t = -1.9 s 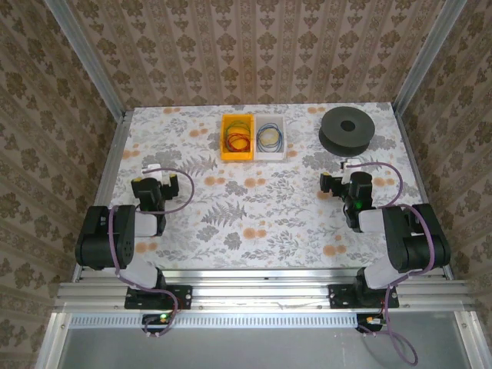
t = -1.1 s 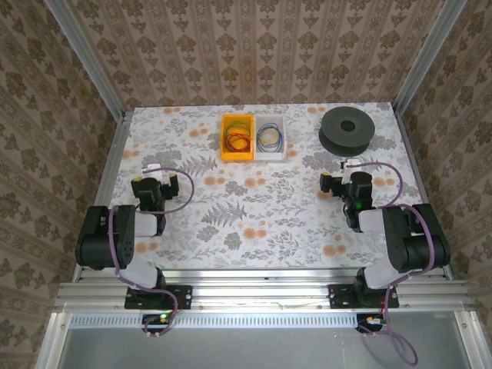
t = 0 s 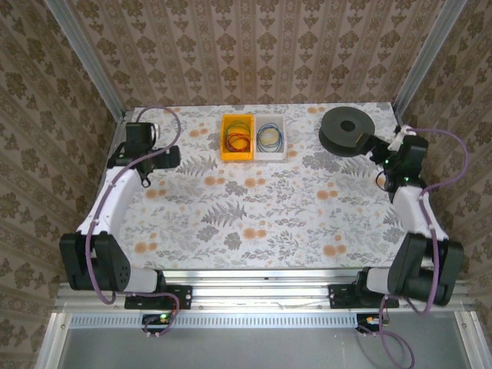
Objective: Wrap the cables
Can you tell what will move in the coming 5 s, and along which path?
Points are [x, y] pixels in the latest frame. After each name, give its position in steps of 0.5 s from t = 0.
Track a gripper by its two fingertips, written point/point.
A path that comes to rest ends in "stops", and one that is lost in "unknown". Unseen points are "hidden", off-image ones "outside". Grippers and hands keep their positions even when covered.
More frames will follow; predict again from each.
dark grey spool: [347, 131] [347, 131] [347, 131] [351, 128] [340, 143] [310, 165] [275, 188] [247, 207] [249, 212] stops
robot's left gripper: [144, 157]/[173, 155] [153, 176]/[182, 177] [150, 177]/[179, 178] [147, 176]/[177, 177] [148, 174]/[178, 174] [151, 173]/[180, 174] [153, 175]/[182, 176] [155, 176]/[183, 177] [156, 175]/[185, 176] [157, 173]/[185, 174] [158, 171]/[186, 172]
robot's right gripper: [363, 137]/[386, 148] [362, 129]/[369, 145] [360, 124]/[364, 137] [362, 122]/[362, 123] [358, 139]/[359, 140] [286, 192]/[286, 192] [264, 207]/[264, 207] [263, 200]/[265, 201] [268, 211]/[281, 214] [272, 155]/[294, 157] [260, 147]/[281, 152]

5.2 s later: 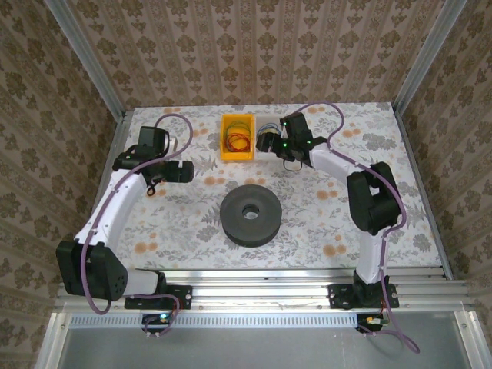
blue cable: [270, 138] [270, 138] [268, 136] [268, 135] [268, 135] [268, 133] [268, 131] [260, 111] [242, 103] [225, 107] [220, 118]
robot's left gripper: [158, 171]/[187, 173] [158, 171]/[187, 173] [158, 170]/[187, 171] [158, 169]/[187, 171] [158, 169]/[187, 171] [158, 169]/[187, 171] [158, 169]/[187, 171] [157, 168]/[186, 170] [167, 154]/[195, 156] [166, 127]/[186, 126] [179, 125]/[191, 128]
robot's right gripper: [260, 144]/[277, 150] [262, 145]/[275, 153] [262, 142]/[272, 148] [262, 137]/[271, 144] [264, 135]/[269, 140] [265, 137]/[265, 137] [262, 131]/[262, 132] [259, 110]/[259, 110] [241, 101]/[241, 102] [241, 125]/[241, 125] [236, 142]/[236, 142]

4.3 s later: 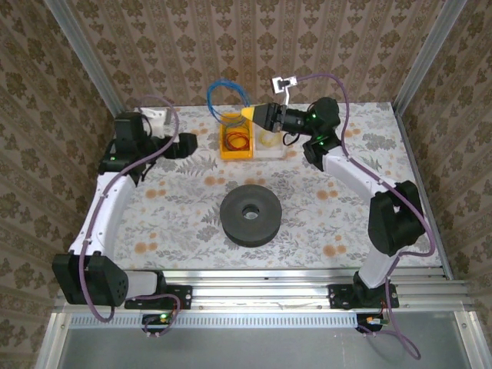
blue cable: [228, 102] [222, 113] [217, 124] [212, 133] [212, 133] [211, 133] [215, 129] [219, 125] [219, 124] [217, 125] [216, 126]
robot's left gripper: [170, 138]/[194, 139] [175, 122]/[190, 124] [182, 132]/[191, 136] [184, 130]/[192, 134] [184, 129]/[192, 134] [184, 130]/[192, 135] [184, 132]/[193, 137] [184, 134]/[193, 138] [189, 128]/[193, 131] [196, 130]/[200, 135] [197, 132]/[201, 136]
robot's right gripper: [242, 111]/[242, 111] [237, 140]/[237, 140] [235, 143]/[235, 143] [235, 144]/[235, 144] [233, 144]/[233, 144] [231, 143]/[231, 142] [234, 139]/[233, 139] [241, 130]/[241, 130] [237, 132]/[237, 132] [235, 133]/[235, 133] [233, 135]/[233, 135]

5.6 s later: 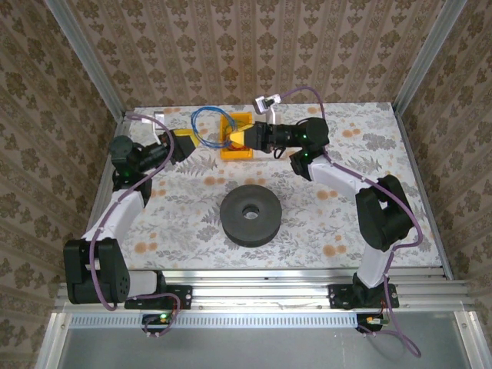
blue cable: [213, 127] [211, 128] [211, 125] [208, 115] [188, 111] [163, 97] [151, 83] [162, 86] [177, 94] [192, 101] [209, 108]
robot's left gripper: [196, 132]/[200, 136] [195, 127]/[199, 131] [196, 127]/[197, 128] [173, 122]/[173, 122] [118, 119]/[118, 119] [91, 95]/[92, 95] [76, 67]/[76, 67] [100, 58]/[101, 58] [133, 67]/[133, 67] [146, 69]/[147, 69] [165, 75]/[166, 75]
robot's right gripper: [231, 137]/[231, 137] [229, 141]/[229, 141] [231, 141]/[231, 140] [273, 122]/[273, 122] [320, 120]/[321, 120] [332, 132]/[333, 132] [329, 142]/[329, 141] [327, 140]/[328, 140] [308, 143]/[320, 136] [277, 135]/[292, 120] [211, 115]/[222, 96]

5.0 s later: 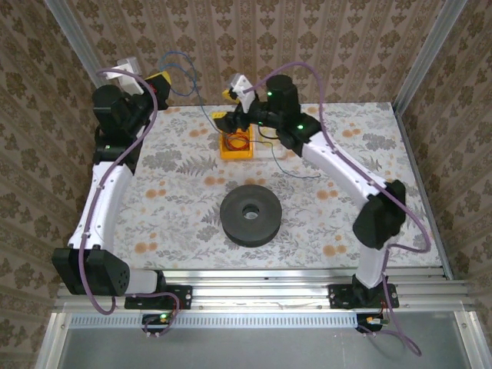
blue cable: [209, 108] [211, 108] [209, 103] [210, 100] [211, 96] [213, 96] [214, 104] [216, 113] [217, 120] [218, 123] [214, 119]
robot's left gripper: [165, 75]/[165, 75] [169, 76]/[170, 75] [167, 75]/[167, 75] [161, 84]/[176, 82] [163, 105]/[183, 107] [173, 97]/[193, 102] [157, 89]/[181, 96] [151, 84]/[173, 94] [162, 91]/[176, 96] [177, 95]/[186, 99] [168, 96]/[169, 97]
robot's right gripper: [212, 115]/[223, 96] [189, 107]/[199, 92] [199, 103]/[199, 102] [202, 105]/[202, 104] [205, 97]/[206, 96] [204, 96]/[204, 96] [206, 104]/[206, 103] [216, 124]/[216, 123] [217, 124]/[217, 124] [217, 127]/[217, 127] [223, 126]/[223, 126]

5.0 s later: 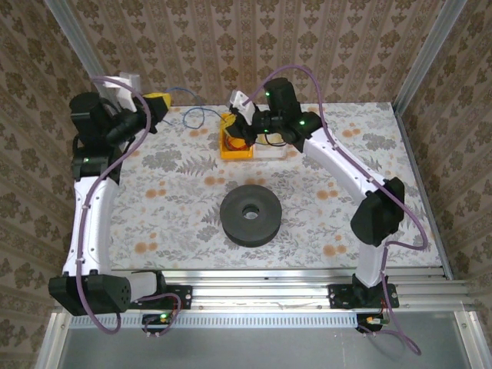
blue cable: [214, 119] [196, 118] [182, 110] [172, 106] [166, 104] [161, 104] [166, 108] [190, 118] [199, 120] [199, 115] [206, 115]
robot's left gripper: [167, 96]/[168, 97] [115, 96]/[116, 96] [86, 96]/[87, 96] [70, 90]/[71, 90] [60, 88]/[61, 87] [50, 89]/[51, 89] [69, 91]/[70, 90] [110, 88]/[111, 88] [117, 87]/[118, 87] [116, 87]/[117, 87] [115, 94]/[116, 94]
robot's right gripper: [223, 126]/[223, 125] [239, 125]/[240, 125] [240, 119]/[241, 119] [228, 114]/[229, 114] [223, 114]/[224, 113] [224, 120]/[226, 116] [223, 133]/[231, 116] [214, 124]/[222, 101] [190, 131]/[196, 112] [194, 115]/[195, 113] [196, 108]/[197, 107]

